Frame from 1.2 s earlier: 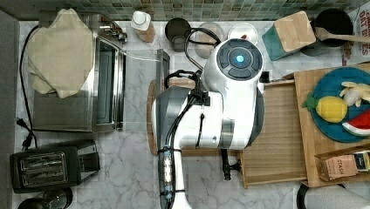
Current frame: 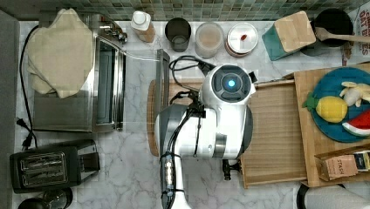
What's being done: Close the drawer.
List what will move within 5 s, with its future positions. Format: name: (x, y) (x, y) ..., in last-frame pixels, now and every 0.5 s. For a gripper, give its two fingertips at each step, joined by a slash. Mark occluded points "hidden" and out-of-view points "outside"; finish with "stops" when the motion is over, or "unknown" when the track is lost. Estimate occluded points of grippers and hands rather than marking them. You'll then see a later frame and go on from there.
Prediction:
wooden drawer with black handle: (268, 133) (268, 133) (268, 133) (268, 133) (268, 133) (271, 133) (280, 132) (294, 131) (308, 129) (320, 128) (320, 128)
gripper: (211, 104)/(206, 102) (207, 114)/(202, 114) (202, 123)/(198, 123) (207, 127)/(202, 127) (212, 132)/(207, 133) (221, 135)/(217, 136) (231, 132)/(226, 133) (258, 128)/(254, 129) (280, 129)/(276, 130) stops

